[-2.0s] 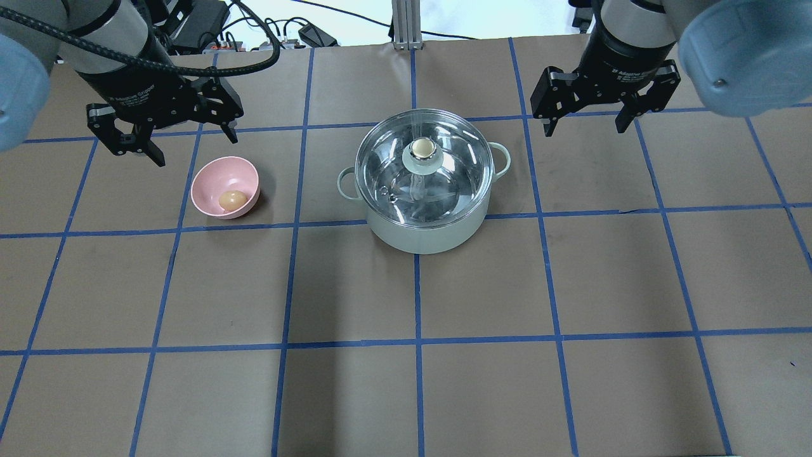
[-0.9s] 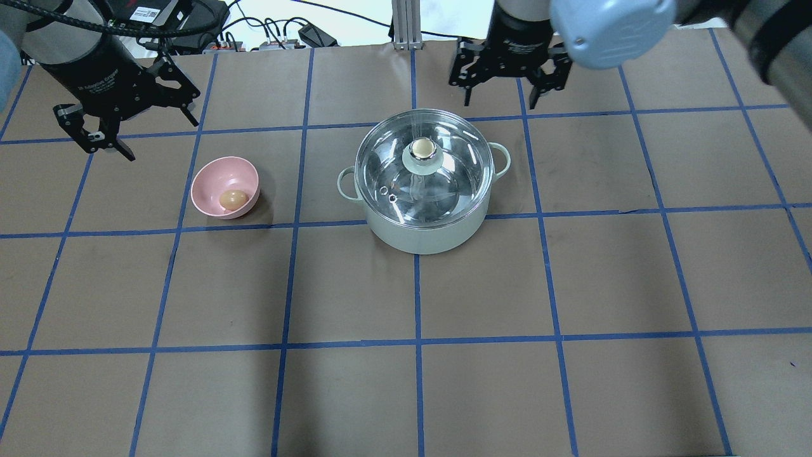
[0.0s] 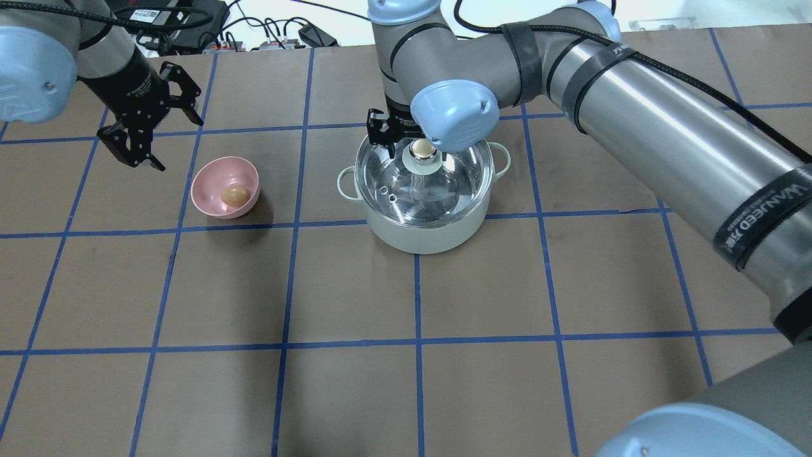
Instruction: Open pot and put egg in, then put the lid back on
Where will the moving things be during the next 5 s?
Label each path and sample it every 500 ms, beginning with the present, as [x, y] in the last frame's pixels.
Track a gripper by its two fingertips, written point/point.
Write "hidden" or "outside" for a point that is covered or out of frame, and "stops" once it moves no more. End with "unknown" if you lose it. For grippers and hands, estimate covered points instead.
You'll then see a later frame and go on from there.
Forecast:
glass pot lid: [424, 166] [428, 160] [438, 147] [523, 131] [599, 133] [605, 139] stops
robot's left gripper: [163, 167]/[198, 126] [172, 165]/[197, 124] [183, 175]/[207, 137] [191, 174]/[214, 137] [203, 183]/[223, 147] [210, 197]/[230, 162] [215, 206]/[235, 173] [216, 207]/[236, 173] [219, 209]/[238, 176] [222, 212]/[240, 182] [226, 204]/[237, 185]
robot's right gripper: [395, 154]/[443, 157] [412, 153]/[439, 154] [427, 131]/[455, 134] [510, 111]/[544, 114] [589, 112]/[626, 112] [594, 119]/[631, 120] stops

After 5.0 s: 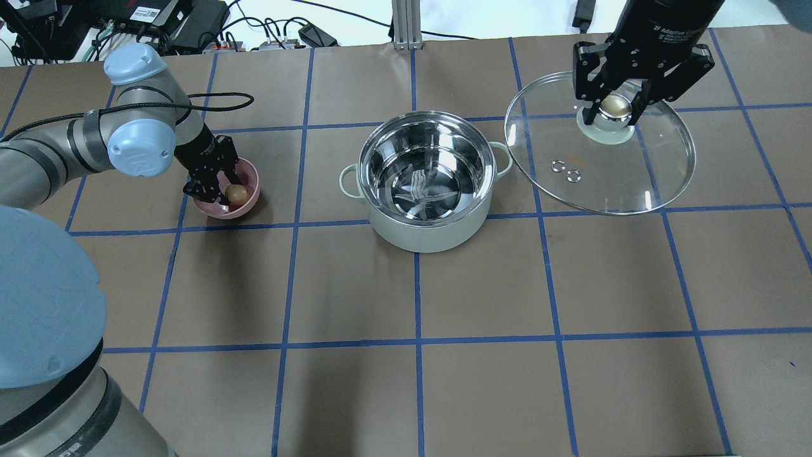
glass pot lid: [600, 142] [599, 142] [599, 142] [599, 142] [599, 142] [599, 142] [599, 142] [599, 142] [599, 142] [599, 142] [543, 146]
brown egg: [236, 194] [236, 193] [236, 191] [232, 182] [223, 167] [252, 139] [345, 112] [410, 125] [422, 156] [418, 182] [416, 184]
robot's left gripper: [226, 204]/[237, 184] [227, 201]/[236, 185] [227, 200]/[236, 184] [221, 190]/[231, 174] [204, 178]/[216, 160] [232, 148]/[243, 128] [338, 123]/[345, 100] [401, 138]/[407, 116] [410, 166]/[415, 146] [406, 185]/[414, 150] [378, 167]/[390, 122]

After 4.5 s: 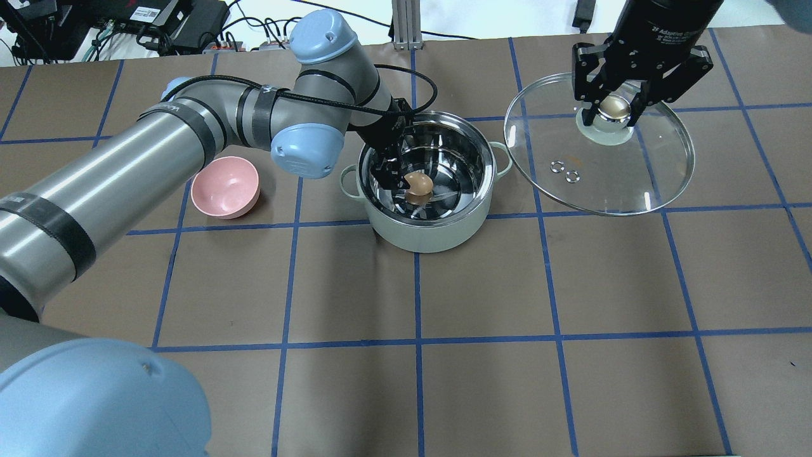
glass pot lid: [599, 142] [539, 147] [479, 151] [431, 157] [428, 163] stops
robot's left gripper: [406, 186]/[414, 149] [372, 166]/[386, 121] [246, 156]/[279, 113] [174, 157]/[233, 125] [175, 162]/[242, 139] [175, 168]/[243, 150] [172, 170]/[241, 155] stops
robot's right gripper: [588, 122]/[625, 123] [576, 119]/[612, 121] [475, 127]/[507, 128] [416, 142]/[445, 142] [415, 150]/[443, 149] [416, 152]/[443, 151] [415, 153]/[442, 153] [415, 153]/[442, 153] [414, 155]/[441, 154] [406, 145]/[458, 145] [475, 133]/[539, 133]

